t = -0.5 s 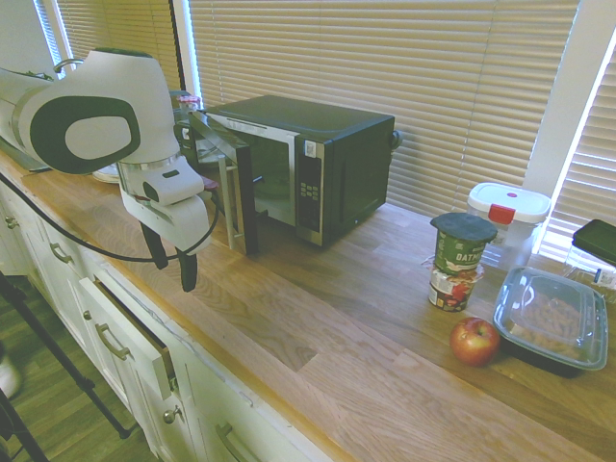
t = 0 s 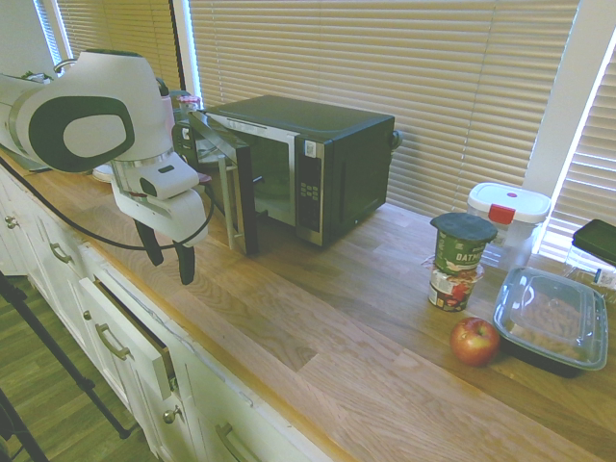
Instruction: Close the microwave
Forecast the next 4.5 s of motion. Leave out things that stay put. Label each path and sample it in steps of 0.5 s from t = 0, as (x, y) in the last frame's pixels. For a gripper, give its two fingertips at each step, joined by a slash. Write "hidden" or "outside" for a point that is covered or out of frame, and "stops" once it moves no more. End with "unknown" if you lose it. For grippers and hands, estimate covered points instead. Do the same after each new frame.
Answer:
microwave door: (220, 177) (220, 177) (220, 177) (222, 177) (232, 176) (241, 173) stops
gripper: (188, 279)/(162, 262) (180, 237)/(151, 227) (187, 199)/(158, 195) (206, 175)/(180, 172) (240, 166)/(216, 162) (265, 156)/(242, 152) (265, 148)/(243, 145) (264, 154)/(239, 150) (240, 178)/(212, 172) (231, 232)/(202, 219)

